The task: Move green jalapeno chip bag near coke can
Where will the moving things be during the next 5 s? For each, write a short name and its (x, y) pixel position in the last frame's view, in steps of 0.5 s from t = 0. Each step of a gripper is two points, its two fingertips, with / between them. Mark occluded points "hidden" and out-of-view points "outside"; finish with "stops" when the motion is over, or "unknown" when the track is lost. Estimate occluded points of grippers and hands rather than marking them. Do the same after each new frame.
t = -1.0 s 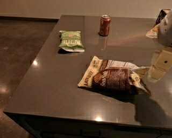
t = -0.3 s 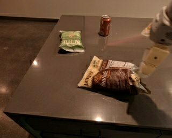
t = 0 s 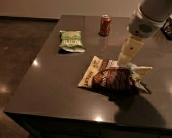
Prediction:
green jalapeno chip bag: (71, 41) (71, 41) (71, 41) (71, 41) (71, 41) (72, 41) (73, 40) (77, 38) (84, 36) (90, 35) (94, 36)
robot gripper: (121, 65)/(128, 28) (94, 57)/(104, 26) (79, 53)/(90, 26) (71, 51)/(82, 27) (67, 50)/(78, 29) (67, 49)/(77, 31) (70, 48)/(76, 35) (77, 45)/(80, 36) (86, 41)/(88, 34) (92, 40)/(94, 33) (96, 40)/(98, 34)

